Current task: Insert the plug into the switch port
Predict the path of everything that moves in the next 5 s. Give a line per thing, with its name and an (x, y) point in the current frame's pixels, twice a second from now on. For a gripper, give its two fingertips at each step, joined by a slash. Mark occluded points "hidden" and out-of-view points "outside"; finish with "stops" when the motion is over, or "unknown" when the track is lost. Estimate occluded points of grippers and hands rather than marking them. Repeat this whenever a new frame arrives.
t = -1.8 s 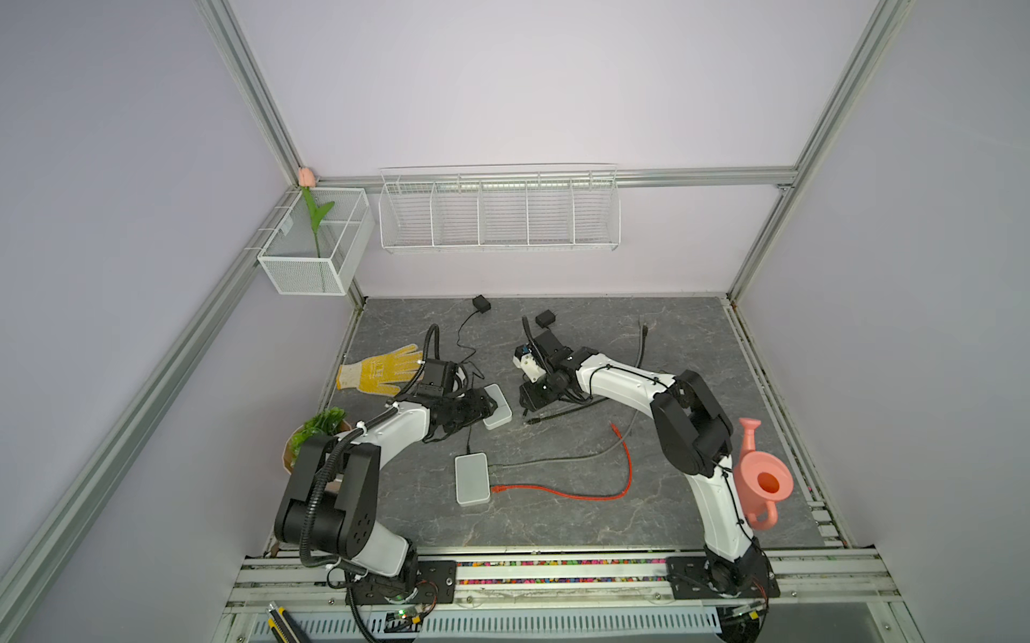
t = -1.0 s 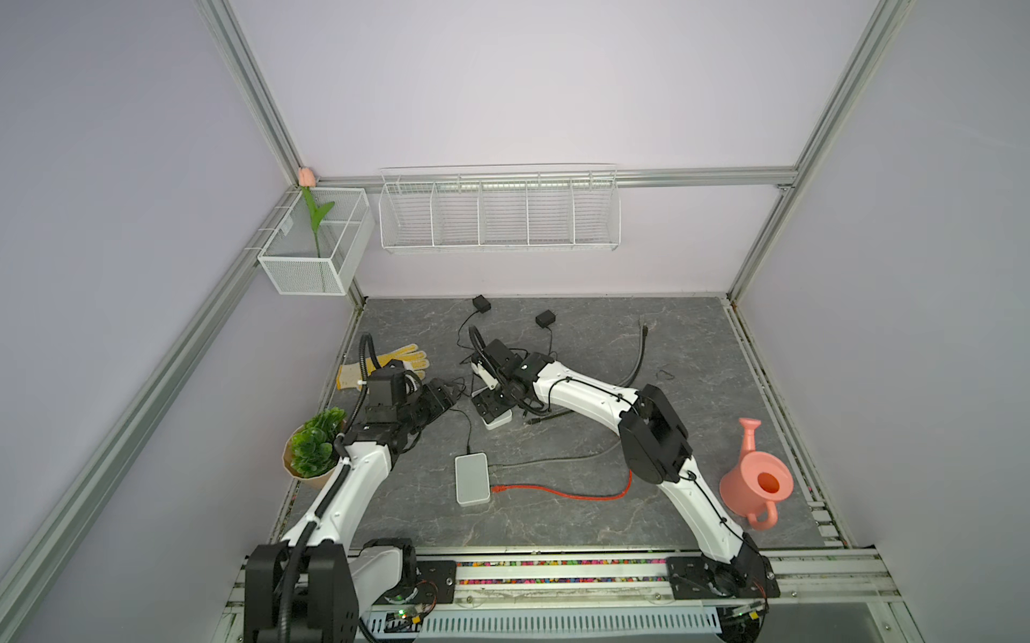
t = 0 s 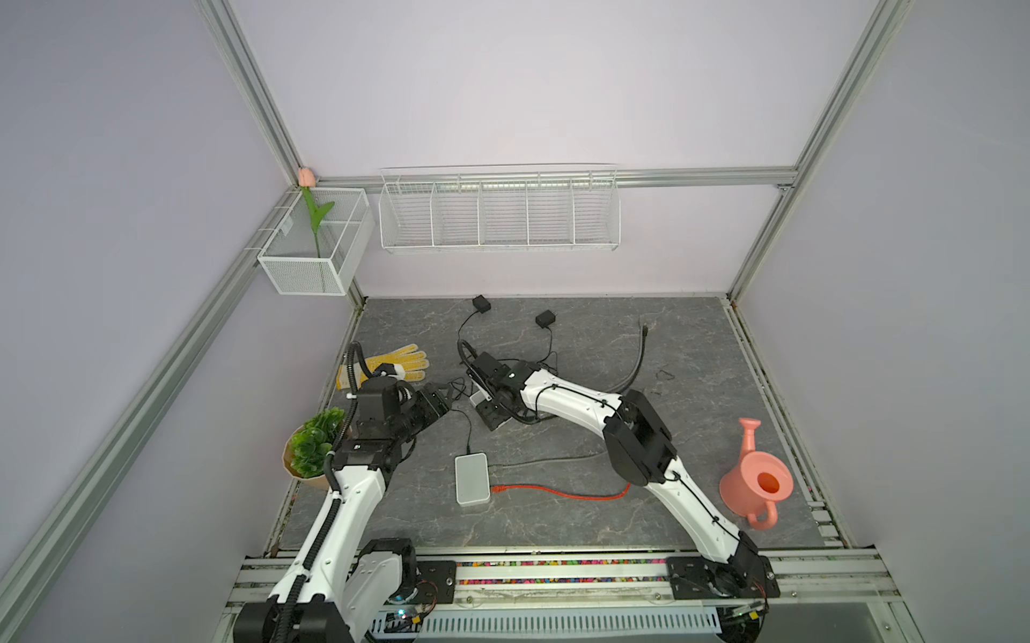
small white network switch: (492, 410) (505, 405) (501, 387) (497, 388) (495, 392) (481, 402) (467, 396) (469, 405) stops
left gripper: (452, 402)/(447, 392) (473, 418)/(467, 402) (489, 410)/(486, 394) (495, 403)/(495, 387) (494, 402)/(495, 387) (476, 409)/(481, 393) (463, 408)/(469, 390) (465, 420)/(471, 402) (463, 420)/(469, 402) (461, 421)/(467, 403) (468, 425)/(476, 407)
right gripper: (481, 416)/(492, 428) (502, 420)/(515, 432) (497, 406)/(511, 422) (494, 410)/(507, 426) (496, 412)/(510, 430) (514, 406)/(528, 427) (534, 379)/(544, 392) (522, 406)/(531, 409) (524, 410)/(532, 412) (524, 412)/(532, 414) (531, 406)/(539, 408)

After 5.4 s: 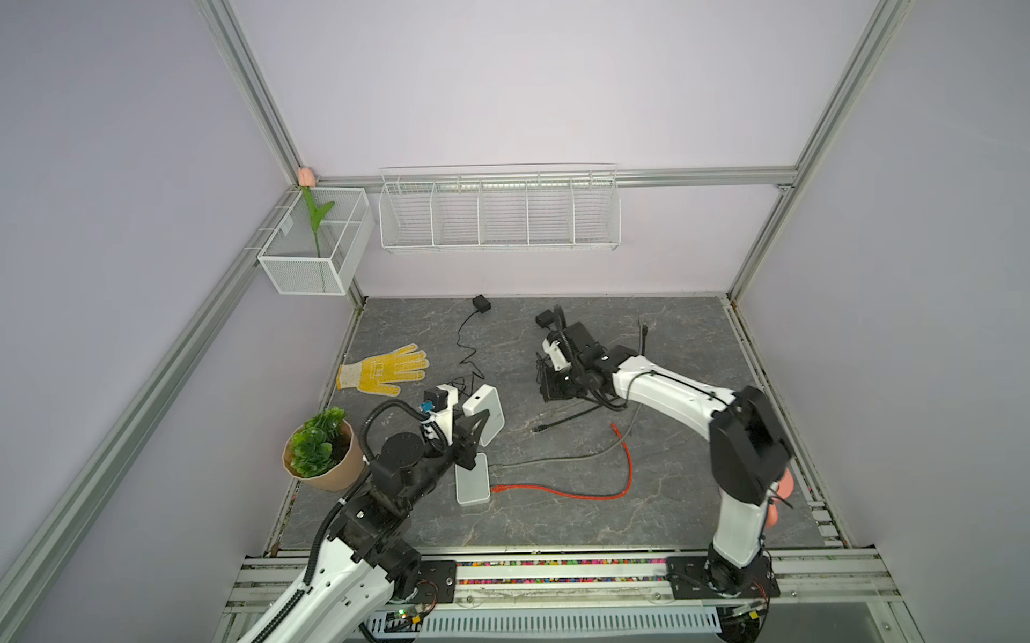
small white network switch: (483, 416) (515, 443) (520, 444) (518, 445) (518, 445) (517, 445) (516, 445) (512, 446) (508, 448) (504, 447) (500, 439)
left gripper: (478, 429)/(488, 412) (507, 456)/(521, 440) (513, 456)/(526, 442) (512, 455)/(525, 439) (511, 455)/(524, 439) (510, 455)/(523, 439) (509, 455)/(522, 439) (505, 455)/(518, 439) (502, 455)/(515, 440) (498, 454)/(511, 440) (493, 450)/(506, 437)
right gripper: (542, 397)/(550, 399) (525, 380)/(529, 385) (517, 395)/(520, 401) (517, 408)/(520, 415) (513, 408)/(516, 414) (510, 407)/(513, 413) (510, 407)/(513, 414) (508, 410)/(511, 417) (505, 413)/(508, 420) (501, 417)/(504, 423) (502, 424)/(505, 432)

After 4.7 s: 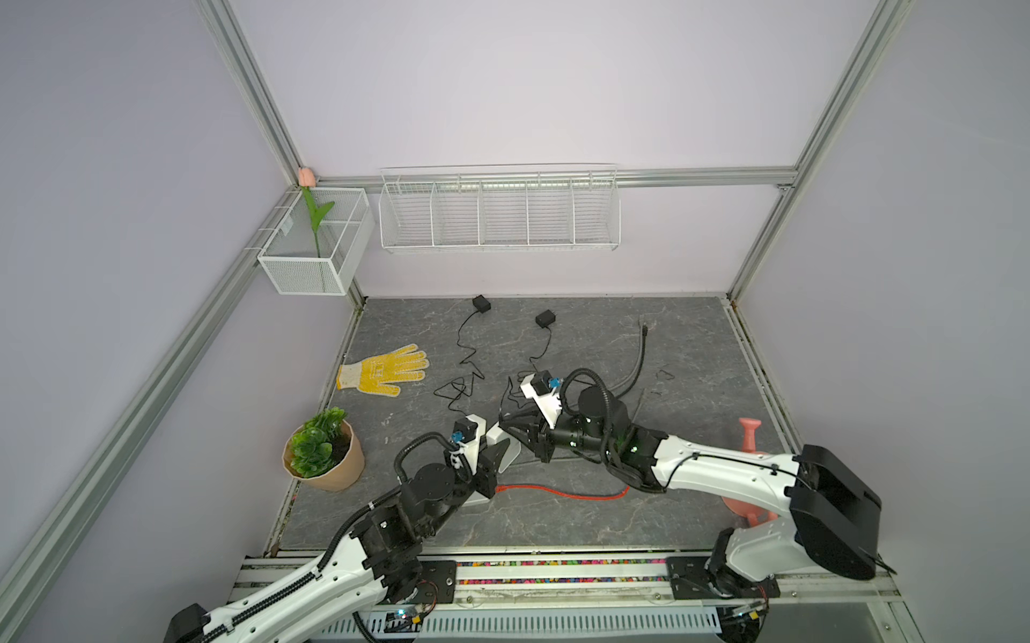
right gripper: (499, 418)/(502, 424) (504, 428)/(507, 437) (492, 412)/(497, 418) (491, 410)/(496, 416) (489, 405)/(494, 413) (488, 409)/(493, 416) (487, 413)/(492, 419) (485, 416)/(490, 422) stops

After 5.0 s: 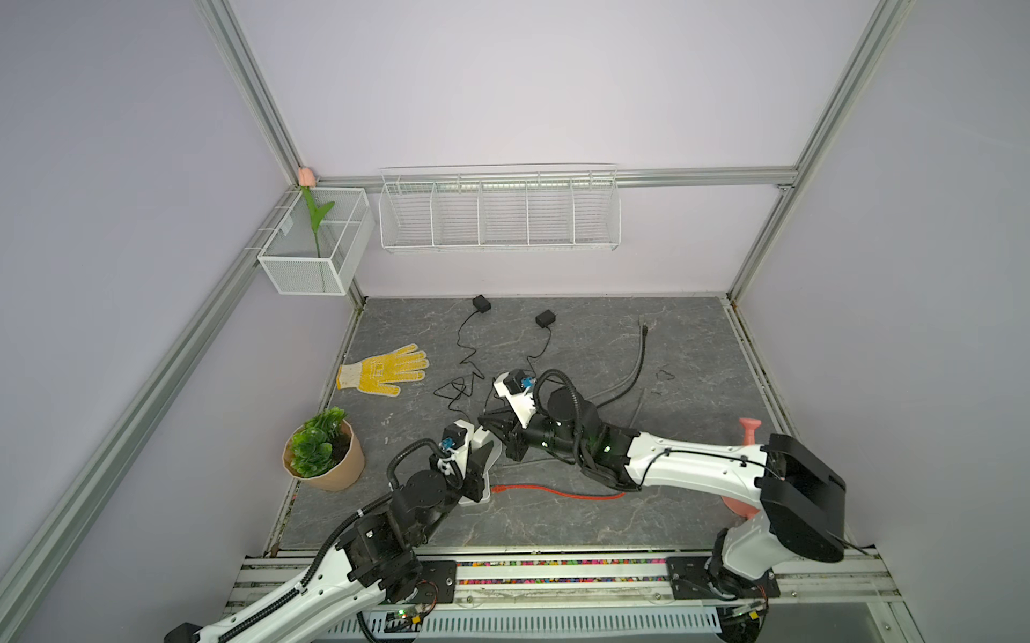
small white network switch: (483, 452) (480, 452) (478, 452) (477, 443) (473, 420) (494, 430) (497, 431) (499, 432) (513, 429) stops
left gripper: (478, 458)/(491, 444) (476, 457)/(488, 443) (475, 457)/(486, 442) (473, 450)/(484, 434) (468, 432)/(478, 415) (485, 440)/(497, 424) (488, 439)/(499, 423) (489, 437)/(500, 421) (505, 429)/(515, 418) (508, 419)/(512, 409) (508, 412)/(511, 400)
right gripper: (478, 418)/(483, 424) (475, 417)/(480, 423) (473, 418)/(477, 424) (490, 431)/(497, 439) (536, 463)/(547, 474) (550, 420)/(562, 431) (550, 415)/(563, 423) (552, 412)/(563, 420) (550, 421)/(562, 428) (540, 430)/(550, 435) (541, 424)/(550, 428)

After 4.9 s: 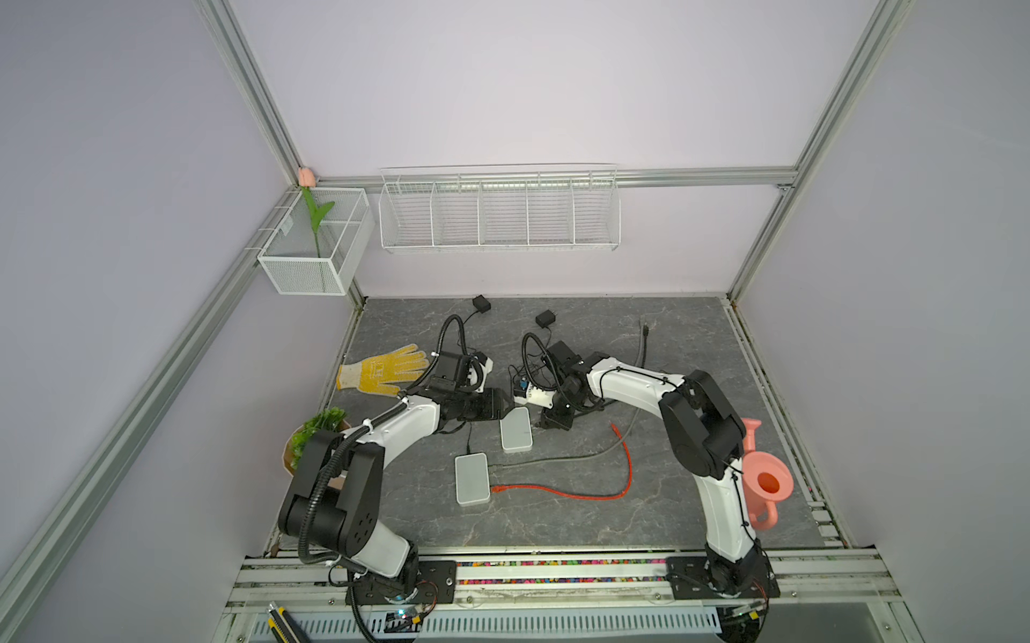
black ethernet cable: (613, 397) (631, 420) (635, 429) (631, 432) (628, 434) (624, 432) (622, 428) (621, 426) (620, 425) (621, 426) (625, 432)
left gripper: (509, 408)/(510, 399) (506, 425)/(516, 406) (508, 432)/(527, 407) (521, 428)/(539, 410) (529, 422)/(539, 410) (530, 419)/(537, 410) (530, 417)/(535, 409) (529, 416)/(534, 408) (528, 416)/(533, 408) (526, 418)/(530, 409) (516, 426)/(519, 415)
right gripper: (539, 424)/(549, 428) (550, 424)/(557, 428) (556, 411)/(563, 415) (555, 412)/(562, 415) (554, 410)/(562, 415) (553, 412)/(560, 420) (549, 412)/(557, 423) (544, 411)/(554, 422) (540, 409)/(551, 420) (539, 410)/(550, 420) (546, 421)/(555, 428)

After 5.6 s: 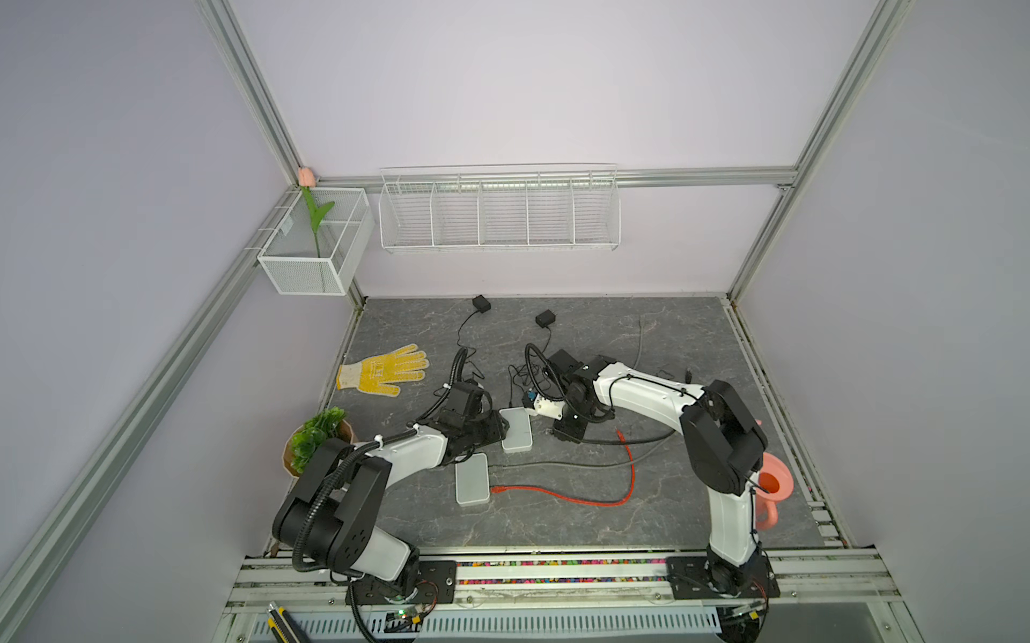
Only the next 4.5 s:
right gripper: (554, 434)/(562, 439) (548, 438)/(556, 442) (542, 442)/(550, 446) (538, 445)/(546, 448) stops

